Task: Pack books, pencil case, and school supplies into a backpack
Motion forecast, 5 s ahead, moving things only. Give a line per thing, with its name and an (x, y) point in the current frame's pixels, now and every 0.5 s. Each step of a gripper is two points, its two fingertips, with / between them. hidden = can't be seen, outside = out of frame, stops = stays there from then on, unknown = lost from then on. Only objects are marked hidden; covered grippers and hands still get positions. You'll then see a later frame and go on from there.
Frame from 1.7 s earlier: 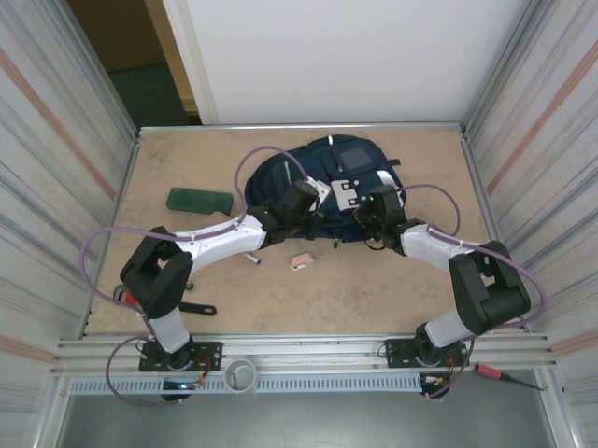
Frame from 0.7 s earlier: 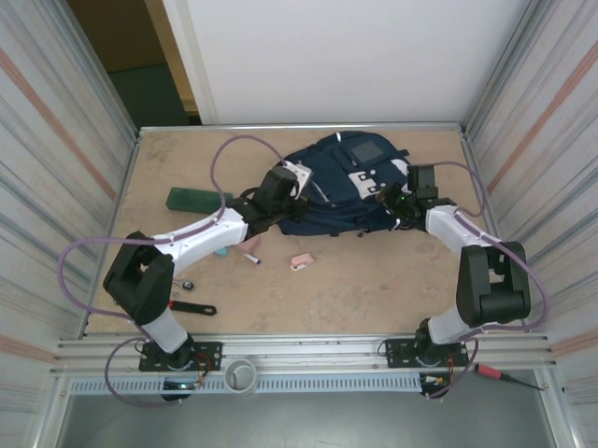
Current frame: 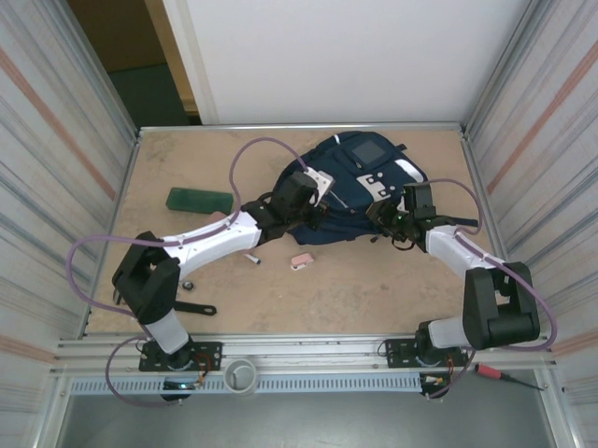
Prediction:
left gripper: (324, 214)/(322, 218) (312, 210)/(310, 215) (303, 206)/(301, 211) (301, 201)/(299, 206) (286, 205)/(284, 211) (278, 209)/(277, 214) (291, 207)/(289, 213) (315, 207)/(313, 213) (327, 213)/(325, 218) stops
right gripper: (369, 209)/(367, 214) (379, 204)/(377, 209) (386, 200)/(384, 205) (378, 197)/(376, 202) (336, 201)/(339, 210) (307, 205)/(313, 215) (319, 196)/(323, 203) (335, 182)/(336, 188) (337, 179)/(338, 185) (342, 176)/(343, 181) (342, 178)/(343, 183)

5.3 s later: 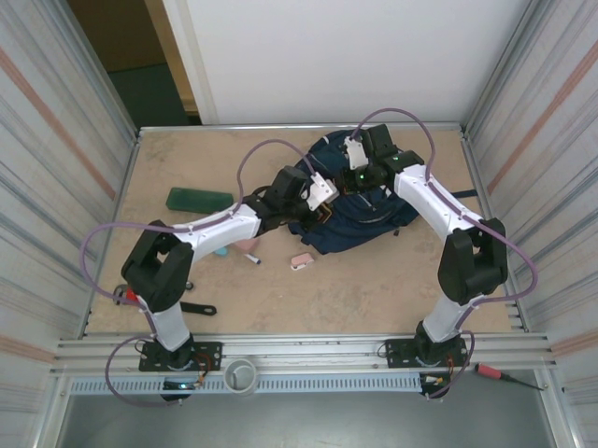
navy blue backpack: (356, 193) (354, 195) (354, 198) (359, 198) (353, 196) (347, 195) (344, 193) (344, 192) (345, 190) (347, 193) (350, 195)
left gripper: (328, 213)/(325, 217) (315, 206)/(312, 211) (308, 204)/(305, 209) (318, 213)/(315, 218) (326, 221)/(323, 226) (335, 229)/(332, 234) (340, 232)/(335, 240) (339, 227)/(330, 242) (338, 222)/(325, 245) (343, 232)/(328, 252) (320, 222)/(309, 240)
right gripper: (339, 180)/(341, 186) (337, 189)/(339, 194) (344, 195)/(346, 202) (363, 206)/(362, 220) (368, 212)/(366, 223) (372, 217)/(370, 226) (377, 219)/(374, 226) (383, 215)/(381, 222) (389, 212)/(387, 217) (386, 231)/(384, 237) (398, 236)/(396, 241)

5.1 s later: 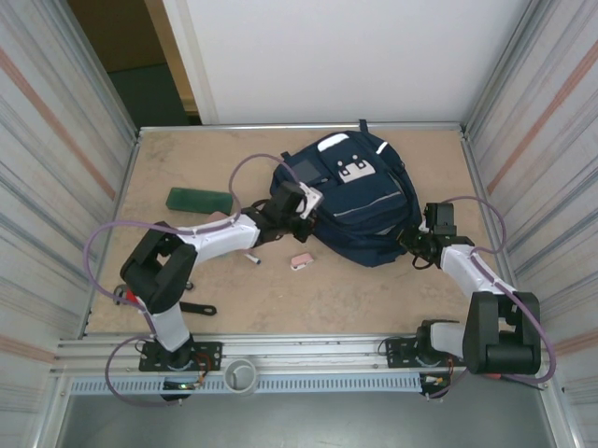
navy blue backpack: (350, 195) (345, 194) (336, 194) (333, 194) (331, 195) (330, 195) stops
pink rectangular case: (232, 231) (232, 231) (232, 231) (232, 231) (232, 231) (232, 231) (232, 231) (232, 231) (232, 231) (234, 230) (250, 220)
left gripper: (316, 220)/(306, 238) (302, 212)/(292, 226) (325, 215)/(318, 229) (349, 222)/(346, 227) (341, 209)/(339, 214) (332, 195)/(328, 200) (322, 180)/(318, 186) (304, 178)/(302, 185) (272, 198)/(273, 210) (246, 214)/(250, 231) (262, 203)/(266, 219)
right gripper: (400, 236)/(398, 242) (385, 236)/(383, 242) (373, 239)/(372, 245) (367, 240)/(366, 246) (357, 236)/(356, 241) (353, 213)/(354, 218) (349, 189)/(351, 194) (347, 175)/(350, 179) (348, 178)/(351, 183) (349, 180)/(351, 186) (349, 182)/(351, 188)

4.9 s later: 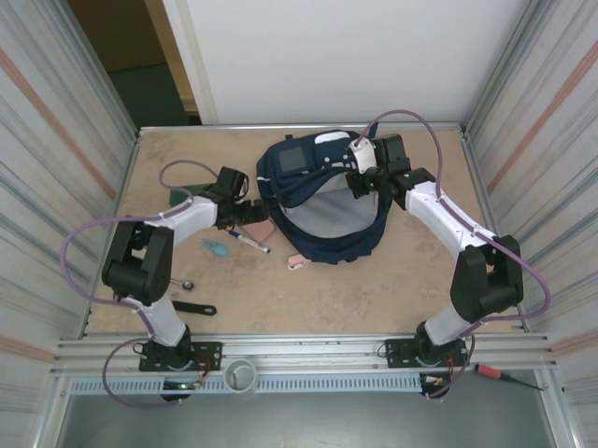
pink rectangular case: (249, 220) (252, 219) (249, 219) (249, 216) (248, 216) (247, 214) (243, 207) (295, 208) (338, 197) (329, 180) (327, 182)
white marker with blue cap: (249, 242) (249, 243) (245, 247) (238, 255) stops
left gripper: (262, 203)/(265, 219) (268, 203)/(270, 219) (266, 205)/(269, 221) (269, 209)/(269, 225) (266, 208)/(267, 225) (265, 206)/(266, 224) (259, 198)/(260, 217) (292, 214)/(302, 234) (342, 194)/(340, 220) (323, 171)/(341, 189) (323, 173)/(340, 189)
right gripper: (349, 182)/(351, 188) (349, 182)/(351, 188) (349, 182)/(351, 188) (349, 182)/(351, 188) (349, 182)/(351, 188) (349, 182)/(351, 187) (349, 176)/(351, 182) (349, 154)/(350, 160) (348, 150)/(349, 156) stops

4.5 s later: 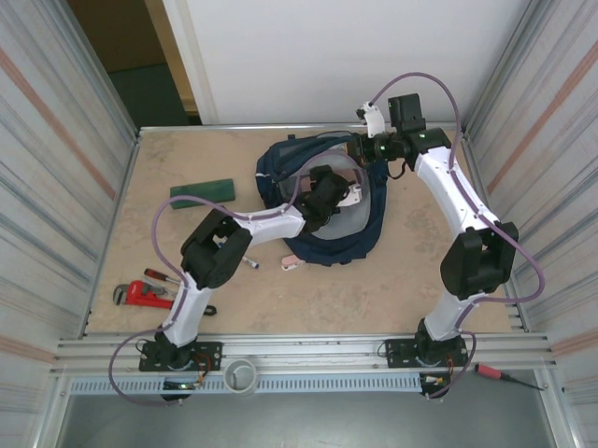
dark green case: (202, 193) (202, 193) (202, 193) (202, 193) (202, 193) (204, 189) (207, 185) (213, 179) (225, 174) (220, 179) (215, 185)
left gripper: (323, 171)/(341, 189) (323, 173)/(340, 189) (323, 176)/(338, 190) (316, 211)/(324, 231) (234, 198)/(240, 215) (217, 185)/(223, 200) (219, 173)/(225, 188) (224, 162)/(231, 177) (240, 157)/(245, 173) (236, 161)/(241, 178) (233, 166)/(237, 183)
right gripper: (349, 147)/(349, 153) (349, 149)/(350, 155) (350, 151)/(351, 157) (351, 154)/(352, 160) stops

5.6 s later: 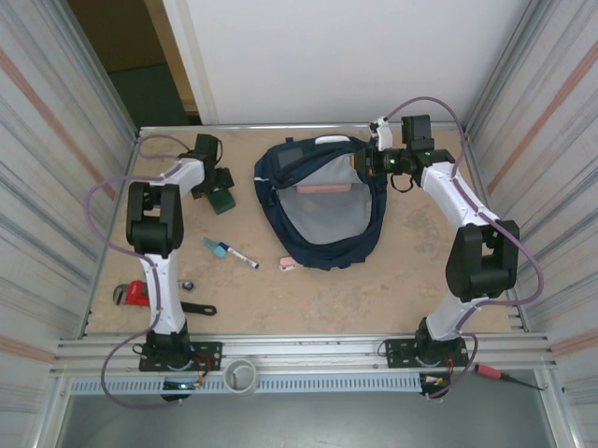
dark green case: (213, 187) (211, 188) (264, 154) (288, 169) (312, 183) (331, 194) (333, 189) (330, 187) (329, 190) hidden hidden
left gripper: (227, 170)/(232, 186) (221, 170)/(226, 186) (279, 163)/(265, 189) (296, 169)/(286, 199) (313, 175)/(307, 209) (327, 180)/(323, 217) (325, 179)/(321, 215) (321, 182)/(320, 216) (312, 195)/(315, 230) (285, 202)/(279, 220) (273, 175)/(274, 192)
right gripper: (353, 159)/(354, 164) (353, 158)/(354, 163) (355, 156)/(356, 161) (355, 153)/(356, 158) (354, 150)/(355, 155) (354, 147)/(355, 153) (353, 147)/(353, 153) (353, 150)/(354, 156) (352, 165)/(353, 171) (348, 207)/(349, 214) (360, 205)/(360, 218)

